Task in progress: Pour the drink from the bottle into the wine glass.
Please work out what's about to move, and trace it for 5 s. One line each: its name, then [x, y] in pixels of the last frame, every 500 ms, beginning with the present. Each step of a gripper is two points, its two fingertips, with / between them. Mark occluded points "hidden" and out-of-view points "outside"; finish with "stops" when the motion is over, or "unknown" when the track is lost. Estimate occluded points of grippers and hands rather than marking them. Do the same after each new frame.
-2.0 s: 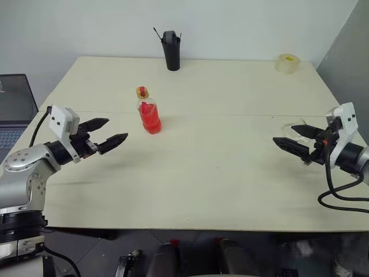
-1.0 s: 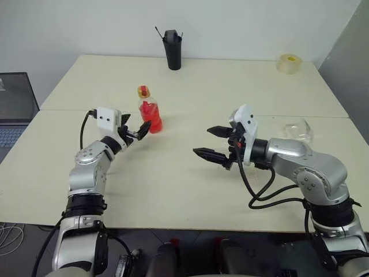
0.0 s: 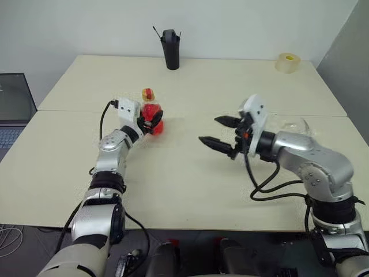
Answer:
plastic drink bottle: [152, 114] [185, 137] [194, 144] [195, 146] [195, 148] [194, 147] [195, 146] [194, 145] [201, 153] [201, 149] [201, 145]
yellow bottle cap with red tape: [148, 95] [185, 117] [194, 123] [195, 124] [195, 127] [194, 126] [194, 125] [194, 124] [203, 133] [202, 129] [202, 124]
left gripper: [142, 108]/[163, 110] [181, 126]/[197, 140] [191, 133]/[207, 148] [193, 134]/[209, 149] [192, 137]/[208, 151] [192, 135]/[208, 150] [192, 134]/[208, 148] [192, 134]/[208, 148] [199, 140]/[214, 155] [199, 137]/[214, 151] [198, 134]/[213, 147]
right gripper: [198, 137]/[214, 119] [188, 136]/[202, 111] [187, 133]/[203, 114] [189, 128]/[201, 116] [193, 121]/[197, 117] [189, 124]/[196, 110] [186, 128]/[194, 115] [186, 128]/[194, 118] [201, 140]/[197, 128] [195, 136]/[201, 120] [189, 131]/[205, 113]

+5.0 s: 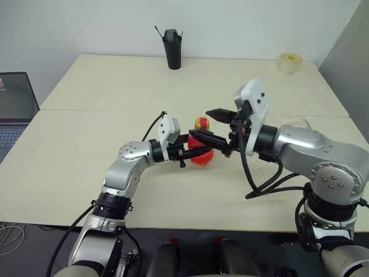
plastic drink bottle: [201, 145] [201, 145] [208, 149] [205, 147] [204, 143] stops
yellow bottle cap with red tape: [202, 124] [202, 124] [210, 130] [207, 129] [205, 122] stops
left gripper: [198, 134]/[213, 147] [198, 134]/[213, 147] [205, 138]/[220, 153] [203, 136]/[218, 150] [199, 133]/[214, 145] stops
right gripper: [189, 131]/[205, 113] [191, 128]/[203, 115] [204, 136]/[206, 123] [201, 138]/[201, 122] [189, 130]/[206, 103] [190, 125]/[209, 103] [198, 125]/[216, 107] [222, 138]/[238, 116] [196, 126]/[213, 106] [192, 121]/[209, 103] [204, 132]/[219, 112]

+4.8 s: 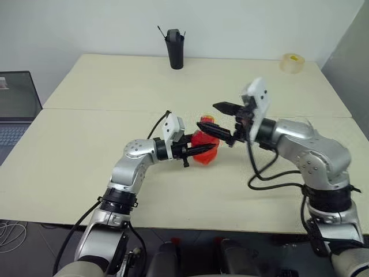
yellow bottle cap with red tape: [207, 122] [208, 122] [208, 122] [208, 122] [208, 121] [208, 121] [209, 121] [221, 125] [256, 131] [277, 138] hidden
right gripper: [196, 123]/[212, 105] [217, 146]/[228, 123] [202, 131]/[217, 112] [193, 122]/[210, 106] [203, 133]/[217, 114] [199, 130]/[212, 115] [200, 125]/[211, 115] [212, 129]/[223, 118] [246, 133]/[257, 126] [267, 138]/[282, 134] [266, 142]/[287, 136]

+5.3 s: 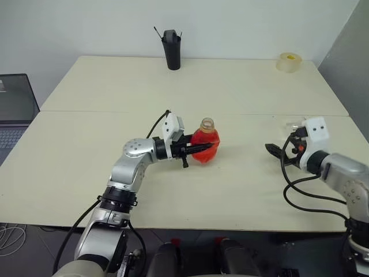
plastic drink bottle: [205, 142] [157, 118] [121, 121] [118, 122] stops
clear wine glass: [303, 142] [303, 142] [303, 142] [303, 142] [303, 142] [303, 142] [303, 142] [303, 142] [303, 142] [301, 142] [288, 128]
left gripper: [201, 134]/[214, 144] [147, 114]/[164, 115] [108, 116]/[126, 115] [102, 118]/[124, 117] [97, 130]/[122, 129] [111, 139]/[134, 145] [153, 142]/[171, 159] [199, 147]/[210, 171] [204, 150]/[215, 174] [203, 153]/[214, 178] [196, 150]/[209, 175]
right gripper: [265, 144]/[289, 137] [211, 152]/[225, 129] [176, 146]/[191, 123] [174, 148]/[187, 125] [174, 147]/[186, 124] [192, 142]/[205, 119] [244, 137]/[254, 118] [305, 138]/[313, 130] [296, 147]/[308, 137] [299, 150]/[306, 141] [290, 140]/[293, 133]

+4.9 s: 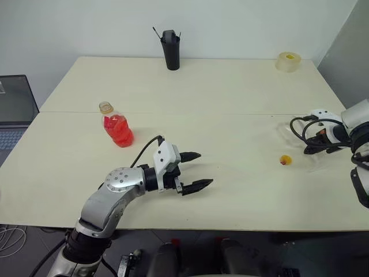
plastic drink bottle: [118, 124] [118, 124] [118, 124] [118, 124] [118, 124] [118, 124] [118, 124] [118, 124] [118, 124] [120, 124] [127, 102]
clear wine glass: [300, 143] [239, 70] [195, 92] [195, 110] [200, 118] stops
left gripper: [201, 155]/[213, 180] [176, 132]/[191, 152] [153, 136]/[172, 152] [152, 134]/[171, 150] [154, 133]/[173, 149] [141, 137]/[161, 149] [122, 144]/[145, 151] [103, 133]/[129, 137] [102, 123]/[128, 126] [111, 114]/[133, 115] [117, 94]/[138, 95]
right gripper: [304, 152]/[306, 145] [237, 91]/[243, 88] [191, 110]/[199, 109] [192, 123]/[199, 122] [195, 130]/[203, 129] [192, 147]/[206, 138] [216, 149]/[229, 132] [201, 136]/[212, 110] [197, 134]/[207, 105] [198, 134]/[209, 106] [224, 137]/[239, 111]

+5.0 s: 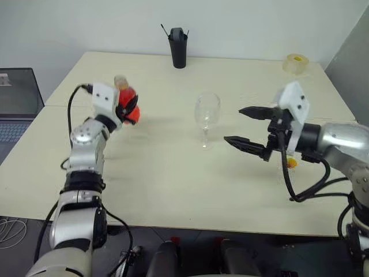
plastic drink bottle: [127, 102] [164, 79] [175, 81] [177, 80] [178, 78] [178, 77] [177, 76] [176, 73] [174, 71] [171, 70] [169, 68]
left gripper: [117, 94]/[138, 95] [156, 70]/[175, 80] [170, 69]/[182, 88] [177, 68]/[181, 90] [187, 69]/[180, 90] [190, 69]/[178, 89] [190, 69]/[176, 88] [190, 65]/[175, 86] [189, 62]/[173, 83] [186, 60]/[170, 81] [183, 58]/[167, 78]
right gripper: [224, 137]/[239, 111] [235, 144]/[257, 122] [234, 153]/[261, 132] [231, 155]/[257, 133] [231, 153]/[257, 131] [232, 152]/[258, 130] [232, 151]/[258, 130] [231, 152]/[256, 130] stops

